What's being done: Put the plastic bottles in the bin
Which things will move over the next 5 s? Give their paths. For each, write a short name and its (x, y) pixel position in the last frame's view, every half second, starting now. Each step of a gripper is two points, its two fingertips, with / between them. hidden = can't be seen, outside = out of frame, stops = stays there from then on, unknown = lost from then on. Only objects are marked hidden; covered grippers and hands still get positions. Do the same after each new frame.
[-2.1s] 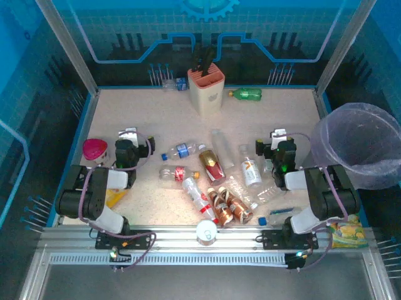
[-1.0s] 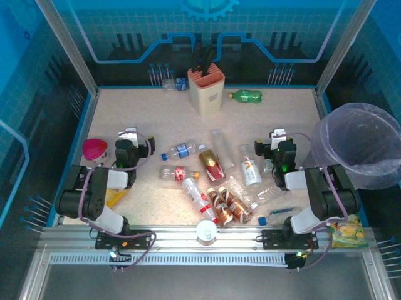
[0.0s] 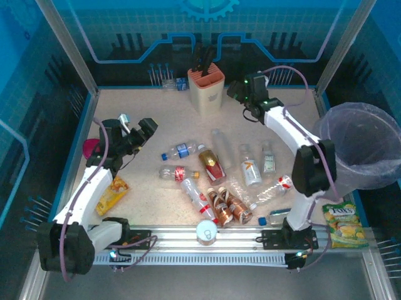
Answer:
green plastic bottle: hidden (246, 96) (246, 96) (247, 96) (248, 96) (249, 96) (250, 99) (252, 101) (258, 108) (279, 97) (311, 89)
robot's left gripper: (144, 138)/(156, 124) (148, 141)/(158, 126) (149, 142)/(159, 128) (149, 143)/(158, 128) (149, 144)/(158, 128) (149, 143)/(158, 128) (148, 142)/(157, 127) (147, 143)/(157, 127) (147, 143)/(157, 127) (149, 144)/(158, 127) (156, 124)/(164, 108)
robot's right gripper: (234, 89)/(252, 100) (239, 92)/(248, 110) (242, 86)/(248, 104) (244, 88)/(249, 105) (246, 89)/(249, 99) (254, 89)/(258, 97) (248, 75)/(258, 91) (247, 95)/(256, 111) (253, 104)/(260, 114) (261, 79)/(271, 87) (297, 71)/(314, 76)

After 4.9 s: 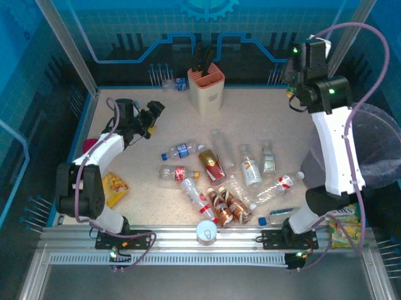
green plastic bottle: (303, 82) (367, 129) (363, 148) (351, 158) hidden hidden hidden hidden hidden hidden hidden
clear bottle with blue label and white cap: (177, 84) (177, 84) (177, 84) (177, 84) (177, 84) (177, 84) (177, 84) (177, 84) (177, 84) (175, 84) (165, 102)
robot's left gripper: (156, 126)/(164, 109) (162, 112)/(169, 96) (167, 102)/(174, 87) (171, 106)/(177, 91) (168, 99)/(172, 82) (165, 109)/(167, 93) (167, 101)/(169, 84) (170, 94)/(170, 78) (167, 93)/(167, 83) (164, 91)/(164, 85) (152, 109)/(153, 103)
robot's right gripper: (292, 68)/(309, 74) (362, 117)/(380, 126) (357, 143)/(371, 153) (346, 142)/(371, 159) (342, 121)/(366, 140) (329, 114)/(348, 133) (323, 113)/(338, 132) (324, 110)/(341, 128) (324, 116)/(342, 134) (324, 118)/(342, 135) (323, 120)/(341, 136)

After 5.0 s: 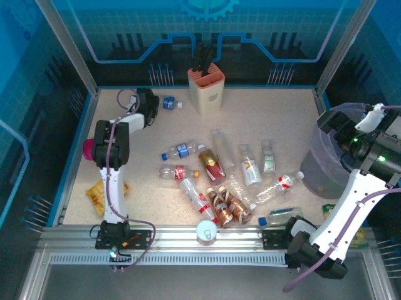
clear bottle with blue label and white cap: (165, 103) (164, 94) (179, 109) (193, 130) (198, 129) (233, 123) (330, 112) (351, 136) (347, 149) hidden hidden
robot's left gripper: (154, 106)/(155, 100) (151, 96)/(153, 90) (165, 104)/(169, 99) (181, 127)/(185, 123) (185, 124)/(188, 120) (183, 127)/(190, 117) (175, 145)/(188, 136) (175, 172)/(190, 166) (178, 188)/(195, 181) (181, 197)/(198, 189) (184, 195)/(200, 187)
robot's right gripper: (324, 118)/(342, 136) (307, 115)/(325, 127) (225, 124)/(243, 120) (194, 129)/(207, 126) (194, 133)/(203, 132) (204, 123)/(212, 122) (315, 106)/(329, 110) (351, 130)/(364, 138) (342, 143)/(353, 151) (343, 133)/(366, 149) (326, 118)/(350, 133)

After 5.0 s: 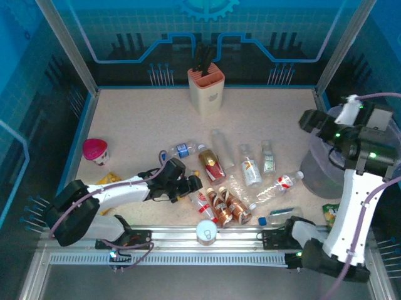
clear bottle with red cap: (199, 199) (199, 195) (200, 180) (219, 159) (275, 142) (330, 125) (377, 129) (365, 141) (340, 169) hidden hidden
robot's left gripper: (185, 195)/(200, 188) (188, 192)/(197, 187) (189, 162)/(197, 157) (196, 155)/(203, 150) (189, 155)/(201, 146) (169, 177)/(185, 168) (165, 186)/(181, 176) (168, 184)/(184, 174) (169, 183)/(183, 174) (170, 180)/(182, 173) (168, 180)/(182, 170)
robot's right gripper: (305, 118)/(329, 129) (241, 153)/(260, 154) (205, 172)/(220, 166) (199, 167)/(207, 163) (213, 155)/(220, 153) (307, 111)/(320, 114) (372, 125)/(382, 135) (354, 139)/(362, 147) (340, 139)/(357, 157) (346, 120)/(367, 138) (280, 129)/(299, 136)

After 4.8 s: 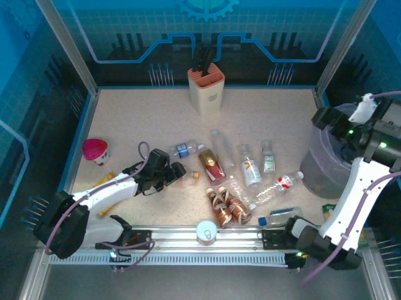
small bottle with red label and orange cap: (179, 174) (182, 167) (181, 167) (179, 170) (179, 164) (184, 156) (193, 153) (213, 139) (283, 114) (345, 117) (354, 133)
robot's left gripper: (168, 182)/(182, 172) (173, 175)/(185, 166) (173, 173)/(182, 167) (164, 175)/(179, 160) (167, 175)/(175, 166) (179, 154)/(186, 146) (193, 149)/(198, 141) (193, 150)/(200, 137) (181, 150)/(190, 137) (179, 156)/(190, 143) (179, 158)/(191, 145)
robot's right gripper: (318, 116)/(341, 130) (250, 154)/(267, 157) (231, 166)/(247, 168) (229, 163)/(245, 165) (233, 164)/(250, 166) (206, 171)/(218, 170) (189, 163)/(198, 163) (193, 159)/(199, 159) (253, 120)/(264, 122) (340, 117)/(350, 127) (345, 134)/(354, 145)

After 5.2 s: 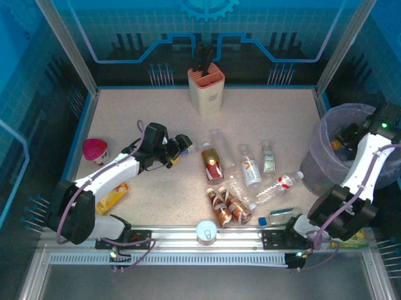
small bottle with red label and orange cap: (350, 137) (340, 150) (338, 152) (338, 152) hidden (338, 152) stops
small bottle with blue label and blue cap: (180, 148) (180, 148) (180, 148) (180, 148) (180, 148) (182, 144) (189, 135) (203, 142) (207, 143) (237, 134) (317, 109)
robot's left gripper: (179, 158)/(190, 145) (178, 157)/(190, 143) (175, 160)/(186, 142) (173, 162)/(180, 143) (175, 158)/(180, 140) (176, 155)/(179, 144) (183, 135)/(189, 126) (200, 143)/(205, 137) (201, 142)/(206, 135) (193, 144)/(205, 133) (188, 151)/(202, 141)
robot's right gripper: (339, 138)/(348, 149) (327, 138)/(343, 156) (338, 129)/(357, 149) (314, 126)/(335, 144) (279, 146)/(301, 158) (255, 150)/(272, 156) (224, 152)/(239, 152) (207, 150)/(219, 150) (206, 148)/(214, 148) (223, 140)/(232, 141) (295, 112)/(307, 116)

